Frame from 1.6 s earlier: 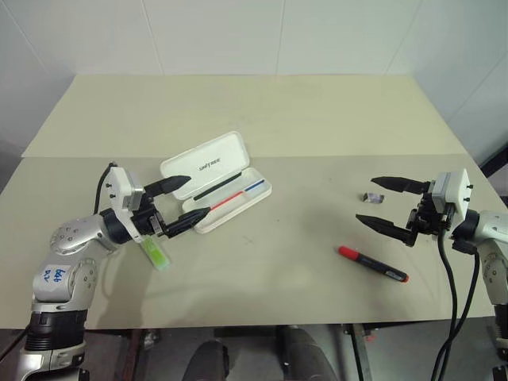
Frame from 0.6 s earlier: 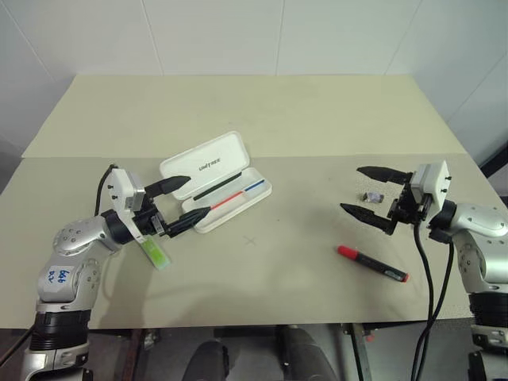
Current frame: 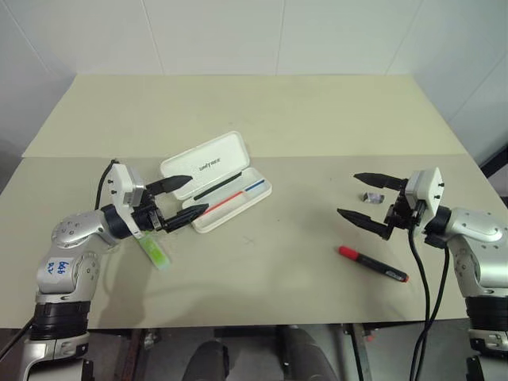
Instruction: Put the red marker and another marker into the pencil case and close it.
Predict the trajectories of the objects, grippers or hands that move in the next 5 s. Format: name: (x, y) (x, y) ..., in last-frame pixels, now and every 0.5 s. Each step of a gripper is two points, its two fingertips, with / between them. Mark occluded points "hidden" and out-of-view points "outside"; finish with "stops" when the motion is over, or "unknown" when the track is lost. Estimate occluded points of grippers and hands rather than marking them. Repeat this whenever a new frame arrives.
white pencil case: (217, 183) (217, 183) (217, 183) (217, 183) (216, 182) (225, 183) (247, 195) (259, 212) stops
left gripper: (193, 177)/(209, 205) (200, 196)/(211, 220) (207, 215)/(213, 234) (215, 219)/(218, 237) (214, 223)/(217, 236) (217, 225)/(219, 232) (224, 237)/(226, 243) (231, 250)/(231, 261) (238, 243)/(235, 269) (236, 230)/(233, 268) (228, 217)/(228, 258)
right gripper: (353, 175)/(337, 210) (338, 179)/(324, 218) (323, 183)/(312, 226) (317, 179)/(306, 226) (312, 173)/(301, 223) (311, 171)/(301, 221) (311, 173)/(303, 223) (313, 175)/(303, 224) (313, 176)/(303, 224) (324, 183)/(314, 229) (351, 203)/(342, 245)

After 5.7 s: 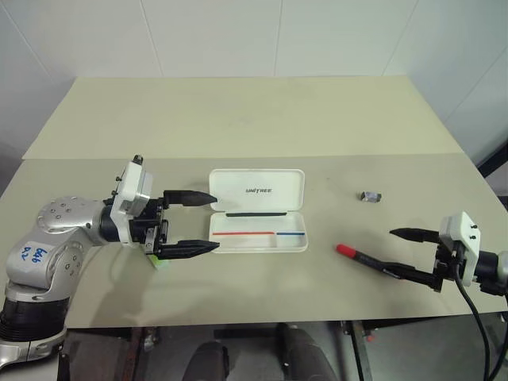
black marker with red cap: (371, 263) (371, 259) (372, 253) (337, 205) (270, 207) (250, 217) (250, 220) (252, 219) (254, 218) (258, 218) (260, 218)
green highlighter: (151, 249) (151, 249) (151, 249) (146, 251) (147, 251) (146, 252) (141, 255) (141, 255) (143, 253) (146, 250) (148, 248)
left gripper: (217, 200)/(220, 244) (218, 201)/(217, 247) (219, 200)/(216, 245) (193, 199)/(197, 239) (180, 197)/(190, 233) (180, 197)/(192, 233) (181, 196)/(195, 232) (169, 194)/(191, 225) (154, 193)/(185, 217) (122, 234)/(162, 234) (123, 249)/(166, 240)
right gripper: (389, 231)/(382, 267) (383, 242)/(378, 265) (375, 252)/(371, 260) (341, 202)/(337, 213) (275, 203)/(273, 216) (255, 211)/(254, 224) (253, 210)/(255, 224) (260, 196)/(264, 224) (269, 179)/(275, 224) (287, 170)/(288, 212) (291, 167)/(293, 209)

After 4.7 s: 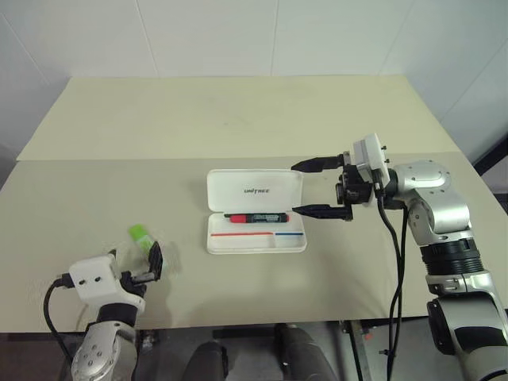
green highlighter: (148, 248) (148, 248) (145, 246) (144, 234) (142, 188) (202, 174) (225, 208) (248, 241) (245, 238) (249, 240) (249, 244)
left gripper: (114, 249)/(156, 241) (129, 249)/(172, 239) (136, 247)/(156, 244) (134, 235)/(153, 234) (134, 190)/(152, 190) (196, 171)/(209, 184) (221, 202)/(229, 217) (246, 233)/(248, 250) (241, 230)/(243, 246) (248, 231)/(248, 247) (252, 225)/(252, 255)
right gripper: (291, 167)/(291, 209) (292, 167)/(294, 210) (295, 171)/(298, 212) (300, 183)/(306, 225) (311, 191)/(314, 233) (340, 189)/(332, 230) (351, 191)/(337, 231) (361, 193)/(343, 233) (360, 190)/(341, 230) stops

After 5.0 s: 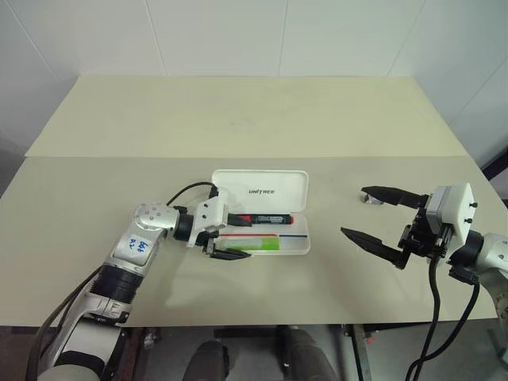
white pencil case: (260, 212) (260, 212) (260, 212) (258, 212) (256, 212) (252, 212) (248, 213) (248, 213) (255, 210) stops
black marker with red cap: (264, 219) (264, 219) (264, 219) (262, 219) (260, 219) (256, 219) (252, 219) (252, 219) (259, 217) stops
small grey eraser: (373, 198) (373, 198) (373, 198) (372, 197) (370, 196) (366, 194) (361, 193) (341, 189) (308, 221) (295, 237) (291, 237)
left gripper: (252, 225)/(252, 255) (256, 216)/(258, 256) (248, 206)/(250, 247) (243, 182)/(246, 228) (241, 160)/(245, 210) (237, 161)/(242, 212) (233, 162)/(239, 213) (227, 171)/(233, 220) (238, 202)/(241, 246) (242, 215)/(244, 260) (242, 215)/(243, 260)
right gripper: (360, 188)/(341, 228) (359, 183)/(340, 220) (353, 175)/(340, 209) (360, 180)/(350, 210) (362, 183)/(354, 210) (358, 187)/(353, 203) (354, 190)/(352, 195) (332, 187)/(330, 192) (300, 218)/(298, 225) (287, 236)/(285, 242) (283, 226)/(283, 244)

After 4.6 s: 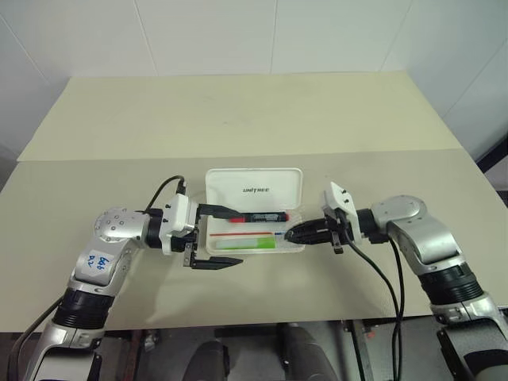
white pencil case: (255, 210) (255, 210) (255, 210) (255, 210) (255, 210) (257, 210) (257, 210) (257, 211) (259, 216) (259, 231) (260, 233)
left gripper: (242, 215)/(244, 260) (242, 215)/(243, 260) (239, 211)/(241, 255) (226, 194)/(233, 234) (215, 206)/(217, 215) (189, 170)/(191, 174) (194, 168)/(196, 172) (208, 173)/(210, 177) (211, 181)/(212, 185) (223, 209)/(224, 212) (231, 235)/(232, 238)
right gripper: (286, 232)/(284, 239) (282, 224)/(282, 246) (287, 216)/(287, 249) (323, 203)/(318, 239) (342, 194)/(333, 229) (341, 183)/(330, 220) (339, 181)/(329, 219) (338, 183)/(327, 221) (337, 186)/(325, 223) stops

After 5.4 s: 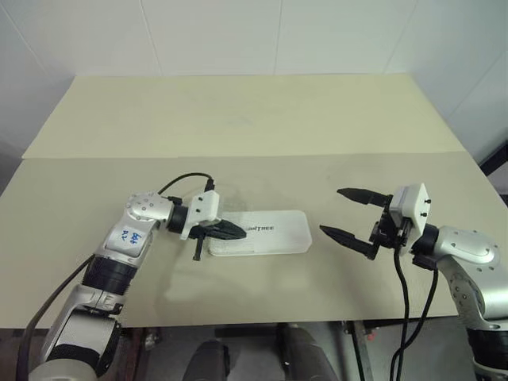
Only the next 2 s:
left gripper: (246, 233)/(246, 237) (251, 227)/(251, 230) (241, 209)/(242, 213) (211, 197)/(219, 212) (190, 191)/(209, 224)
right gripper: (337, 190)/(319, 225) (335, 190)/(317, 225) (332, 190)/(315, 225) (334, 184)/(319, 219) (344, 171)/(327, 205)

